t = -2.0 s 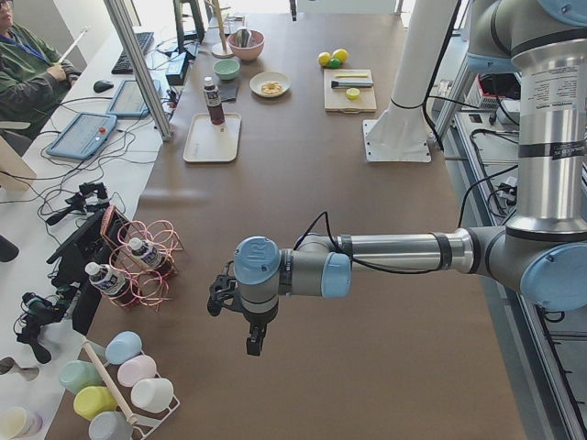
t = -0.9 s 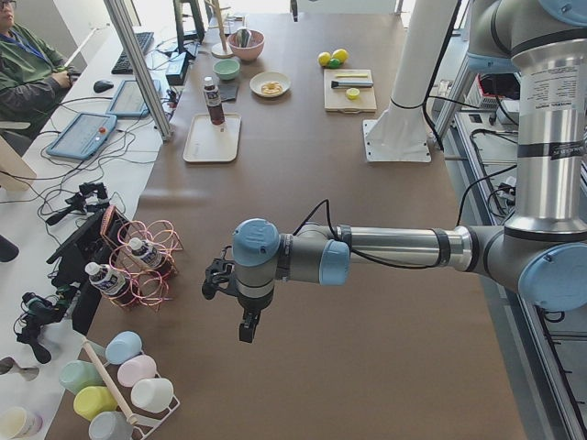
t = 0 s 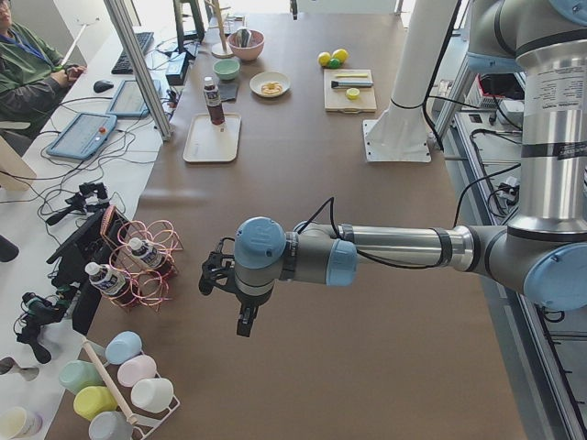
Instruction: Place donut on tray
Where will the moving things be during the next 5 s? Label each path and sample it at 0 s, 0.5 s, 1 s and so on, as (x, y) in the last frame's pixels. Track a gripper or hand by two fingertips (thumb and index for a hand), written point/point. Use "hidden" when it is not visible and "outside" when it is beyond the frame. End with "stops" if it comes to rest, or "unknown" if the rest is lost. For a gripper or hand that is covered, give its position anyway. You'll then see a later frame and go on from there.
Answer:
round cream plate: (270, 84) (270, 84) (270, 84) (270, 84) (270, 84) (269, 86) (269, 90) (268, 93) (272, 108) (275, 125) (273, 143)
golden twisted donut: (271, 88) (271, 88) (271, 88) (271, 88) (271, 88) (271, 90) (271, 94) (271, 98) (273, 113) (275, 129) (272, 147)
white grabber stick with green handle: (73, 46) (76, 48) (76, 49) (73, 49) (69, 48) (68, 49) (69, 52) (70, 55) (66, 57) stops
hand on the left: (64, 71)/(68, 81) (66, 72)/(70, 82) (67, 73)/(70, 83) (67, 74)/(70, 83) (66, 75)/(70, 84) (67, 78)/(70, 85) (68, 81)/(70, 87) (69, 84)/(71, 89) outside outside outside
robot's left gripper: (246, 328)/(256, 293) (246, 324)/(254, 288) (241, 314)/(247, 278) (236, 292)/(243, 258) (234, 284)/(242, 251) (234, 282)/(242, 250) (233, 282)/(242, 249) (230, 275)/(237, 243) (228, 245)/(232, 213) (237, 217)/(240, 189) (245, 204)/(248, 177)
robot's right gripper: (293, 20)/(291, 11) (287, 14)/(283, 4) (278, 29)/(275, 19) (275, 58)/(273, 49) (275, 73)/(274, 65) (276, 77)/(276, 73) (275, 76)/(275, 76) (270, 80)/(270, 80) (272, 99)/(272, 99) (283, 109)/(283, 109) (282, 128)/(282, 128)

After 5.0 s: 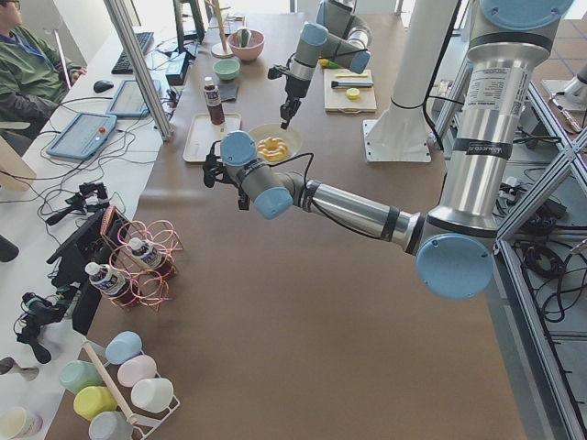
round cream plate: (272, 144) (271, 151) (270, 153) (267, 152) (266, 152) (266, 151) (267, 148) (269, 144) (256, 145) (241, 146) (226, 147)
robot's left gripper: (246, 203)/(248, 176) (251, 192)/(254, 169) (256, 188)/(259, 167) (262, 185)/(264, 174) (264, 184)/(265, 174) (264, 179)/(265, 176) (265, 171)/(265, 170) (266, 171)/(266, 170) (269, 172)/(269, 171) (254, 174)/(254, 173) (225, 171)/(225, 170)
robot's right gripper: (282, 129)/(282, 129) (280, 137)/(280, 137) (279, 139)/(280, 138) (277, 137)/(277, 137) (276, 137)/(277, 137) (276, 137)/(276, 136) (276, 136)/(276, 136) (273, 136)/(278, 133) (272, 128)/(281, 122) (269, 109)/(278, 103) (260, 88)/(264, 80)

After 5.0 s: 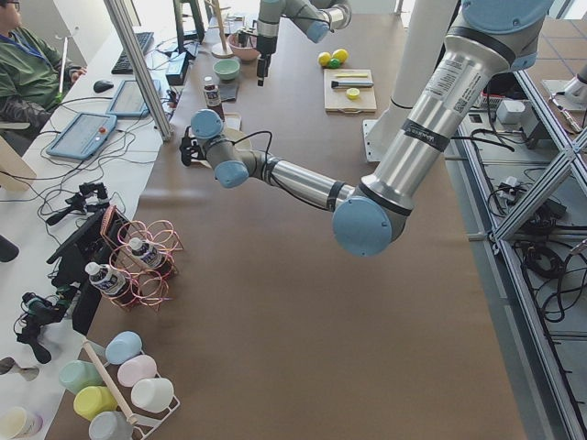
round cream plate: (225, 148) (205, 144) (205, 141) (207, 137) (210, 138) stops
golden twisted donut: hidden (205, 150) (207, 146) (209, 141) (212, 141) (214, 141) hidden hidden (214, 141) stops
robot's left gripper: (224, 171)/(224, 170) (208, 165)/(208, 164) (205, 156)/(205, 155) (211, 153)/(210, 153) (216, 150)/(216, 149) (210, 158)/(209, 144) (208, 189)/(210, 168) (201, 244)/(209, 219) (220, 313)/(229, 281) (250, 339)/(258, 303) (241, 336)/(252, 299)
robot's right gripper: (259, 87)/(263, 78) (253, 60)/(254, 52) (263, 30)/(261, 22) (279, 9)/(275, 2) (287, 3)/outside stops

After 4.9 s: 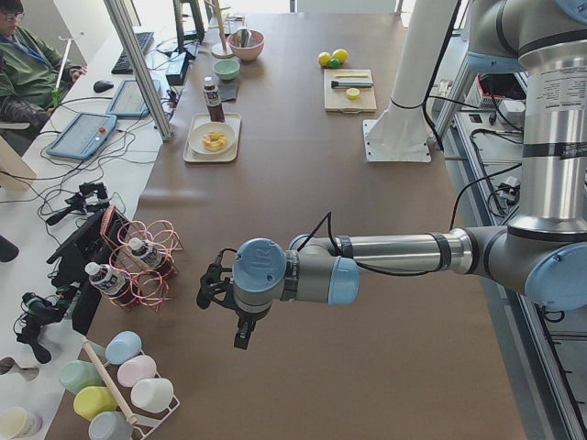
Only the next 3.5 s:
hand on the left: (52, 108)/(53, 113) (52, 108)/(53, 113) (53, 107)/(53, 112) (55, 106)/(53, 111) (57, 104)/(53, 110) (54, 101)/(54, 108) (51, 97)/(56, 106) (48, 94)/(58, 104)
robot's left gripper: (245, 338)/(255, 302) (235, 340)/(247, 303) (245, 357)/(255, 319) (247, 347)/(256, 312) (250, 342)/(258, 306) stops

